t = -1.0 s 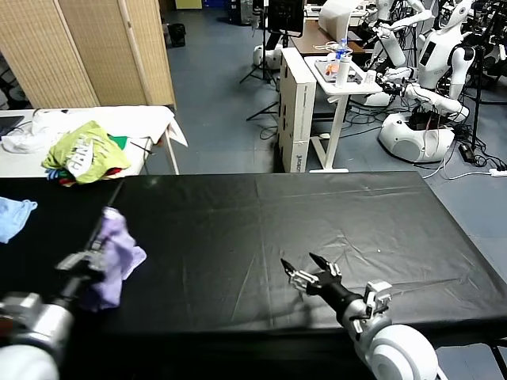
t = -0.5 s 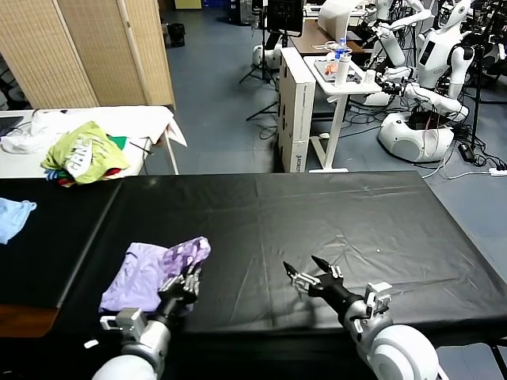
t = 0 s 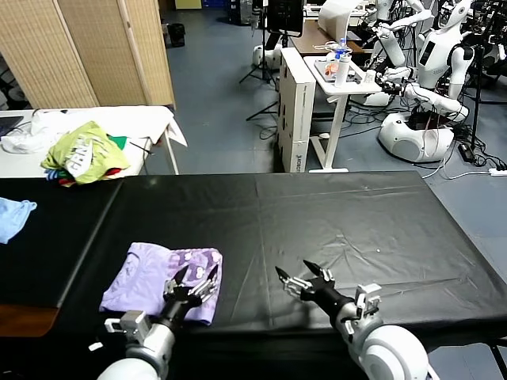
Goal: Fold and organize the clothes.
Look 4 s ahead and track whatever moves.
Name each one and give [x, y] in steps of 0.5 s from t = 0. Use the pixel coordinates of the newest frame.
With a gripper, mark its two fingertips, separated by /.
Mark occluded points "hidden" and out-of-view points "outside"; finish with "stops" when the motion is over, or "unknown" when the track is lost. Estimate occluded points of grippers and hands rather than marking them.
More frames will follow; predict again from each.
purple patterned T-shirt: [166, 283] [166, 283] [172, 280] [179, 278] [209, 265] [215, 263] stops
left gripper: [189, 265]/[218, 264] [145, 249]/[177, 251] [139, 253]/[171, 253] [133, 256]/[165, 256] [133, 259]/[167, 258] [128, 260]/[163, 259] [120, 276]/[157, 275] [116, 293]/[156, 290] [114, 303]/[156, 299]
right gripper: [275, 266]/[303, 260] [230, 288]/[254, 279] [223, 283]/[236, 275] [217, 277]/[219, 272] [245, 259]/[249, 256] [272, 242]/[294, 231] [302, 258]/[331, 247] [317, 274]/[349, 264] [323, 283]/[356, 273]

